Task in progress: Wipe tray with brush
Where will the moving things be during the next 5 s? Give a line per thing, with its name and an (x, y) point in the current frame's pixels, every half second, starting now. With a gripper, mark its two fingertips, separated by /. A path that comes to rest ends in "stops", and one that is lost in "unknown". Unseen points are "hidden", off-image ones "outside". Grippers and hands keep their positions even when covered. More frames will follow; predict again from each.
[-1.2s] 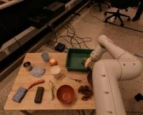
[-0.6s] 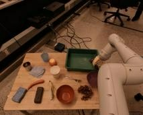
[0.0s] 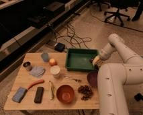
dark brush: (94, 64) (93, 64) (90, 60) (85, 57) (75, 55) (73, 55) (74, 57) (74, 59) (79, 62) hidden hidden
robot's right gripper: (94, 66)/(95, 66) (94, 66)/(95, 66) (90, 62)/(91, 62) (85, 59)/(86, 59) (76, 55)/(77, 55) (76, 56)/(76, 55) (72, 58)/(73, 58) (73, 61)/(73, 60) (80, 63)/(80, 63) (84, 63)/(85, 63) (88, 60)/(89, 60)

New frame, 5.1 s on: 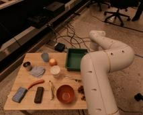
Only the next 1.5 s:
dark brush: hidden (88, 59) (84, 58) (81, 58)
robot's right gripper: (89, 60)/(90, 60) (88, 58)/(89, 58) (84, 57)/(85, 57) (82, 58)/(82, 58)

